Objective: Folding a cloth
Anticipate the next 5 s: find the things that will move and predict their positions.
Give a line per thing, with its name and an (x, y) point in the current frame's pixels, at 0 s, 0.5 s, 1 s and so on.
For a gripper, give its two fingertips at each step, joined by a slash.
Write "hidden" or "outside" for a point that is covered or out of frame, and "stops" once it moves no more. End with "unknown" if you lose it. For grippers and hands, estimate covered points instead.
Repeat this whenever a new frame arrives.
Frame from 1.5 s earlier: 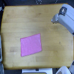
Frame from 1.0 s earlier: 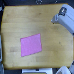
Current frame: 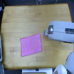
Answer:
pink cloth: (31, 45) (31, 45) (31, 45) (31, 45) (32, 45) (32, 44) (32, 44) (33, 44) (33, 44) (33, 44) (32, 44)
robot gripper: (43, 34)/(45, 35) (39, 38)/(41, 39) (35, 42)/(38, 42) (35, 42)/(38, 42) (36, 41)/(38, 42) (36, 41)/(39, 41) (37, 41)/(38, 41) (37, 40)/(38, 41) (38, 40)/(38, 40) (37, 40)/(38, 40) (36, 40)/(36, 41)

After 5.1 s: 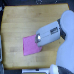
pink cloth: (32, 44) (30, 45) (29, 46) (27, 46) (25, 47) (23, 46) (22, 45) (22, 45) (22, 44) stops
robot gripper: (35, 40)/(36, 41) (31, 42)/(31, 42) (26, 43)/(26, 44) (23, 44)/(23, 44) (21, 45)/(21, 45) (19, 44)/(19, 44) (18, 43)/(18, 44) (18, 42)/(19, 42) (18, 40)/(20, 41) (17, 38)/(20, 38) (16, 35)/(19, 35)

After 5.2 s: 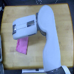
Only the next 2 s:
robot gripper: (16, 32)/(19, 33) (16, 24)/(18, 25) (22, 21)/(25, 22) (29, 18)/(31, 20) (33, 16)/(35, 19)

